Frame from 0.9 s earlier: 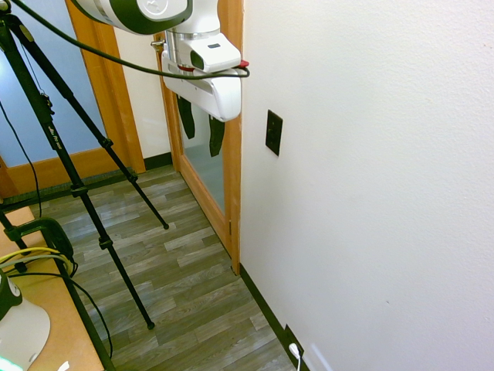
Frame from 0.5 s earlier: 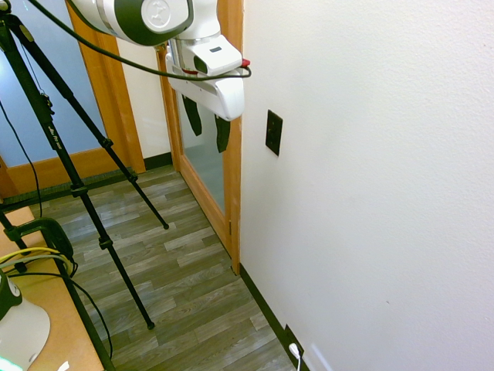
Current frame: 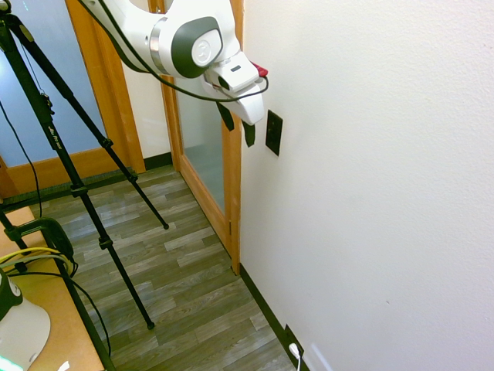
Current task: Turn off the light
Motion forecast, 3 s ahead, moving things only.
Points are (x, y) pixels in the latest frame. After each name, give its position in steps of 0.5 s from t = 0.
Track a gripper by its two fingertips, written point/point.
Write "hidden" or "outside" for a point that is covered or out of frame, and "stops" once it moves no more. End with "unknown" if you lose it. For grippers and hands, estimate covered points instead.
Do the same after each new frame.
gripper: (250, 142)/(233, 128) (271, 137)/(255, 123) (274, 135)/(261, 124) (272, 132)/(265, 125) (269, 128)/(268, 128) (268, 137)/(268, 137) (244, 154)/(243, 153)

